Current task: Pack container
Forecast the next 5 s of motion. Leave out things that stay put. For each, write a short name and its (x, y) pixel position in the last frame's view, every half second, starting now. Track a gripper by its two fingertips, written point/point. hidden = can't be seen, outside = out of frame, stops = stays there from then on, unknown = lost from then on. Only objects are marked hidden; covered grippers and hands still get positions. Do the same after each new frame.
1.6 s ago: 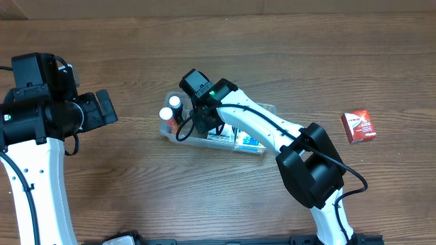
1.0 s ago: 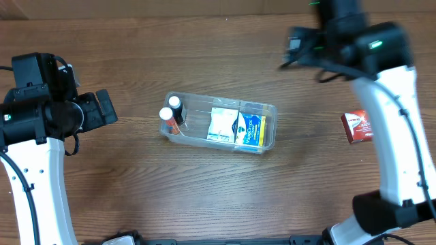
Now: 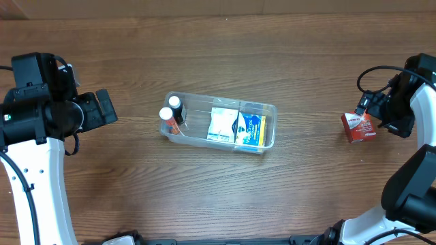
red medicine box: (358, 127) (358, 127) (358, 126) (356, 126) (355, 126) (316, 121) (253, 112) (204, 104) (199, 120) (197, 123) (196, 126)
robot's right gripper: (357, 115)/(389, 129) (354, 119)/(387, 123) (337, 132)/(366, 130) (340, 130)/(365, 129) (343, 129)/(362, 129) (347, 110)/(365, 113) (244, 119)/(263, 115) (197, 106)/(214, 109) (193, 121)/(208, 123) (181, 123)/(213, 127) (218, 106)/(254, 107)

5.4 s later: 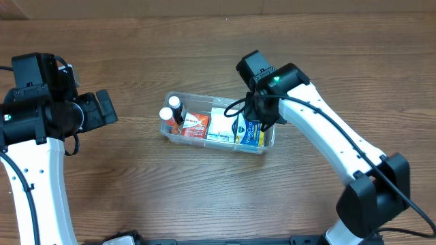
red medicine box: (196, 126) (198, 125) (214, 121) (220, 119) stops
clear plastic container: (218, 122) (220, 122) (238, 116) (245, 114) stops
orange bottle with white cap: (170, 120) (172, 120) (190, 119) (197, 118) stops
dark bottle with white cap: (176, 110) (179, 110) (195, 107) (201, 106) stops
white packet: (222, 125) (224, 125) (241, 118) (247, 115) stops
blue VapoDrops box: (250, 130) (252, 130) (268, 120) (274, 116) stops
robot's left gripper: (72, 124)/(111, 109) (72, 124)/(111, 109) (72, 125)/(112, 111) (72, 124)/(111, 109) (106, 91)/(146, 88) (105, 113)/(146, 115) (101, 160)/(143, 160) stops
robot's right gripper: (262, 118)/(263, 118) (273, 116)/(274, 116) (284, 100)/(286, 100) (277, 97)/(283, 96) (331, 55)/(369, 66) (340, 107)/(378, 121) (336, 144)/(374, 157) (336, 133)/(374, 142) (328, 139)/(368, 137) (313, 139)/(350, 136) (313, 139)/(350, 136)

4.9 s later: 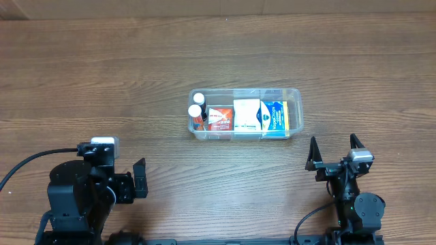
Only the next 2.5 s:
robot's left gripper: (101, 161)/(143, 161) (101, 161)/(143, 161) (99, 155)/(139, 153) (103, 148)/(139, 142) stops

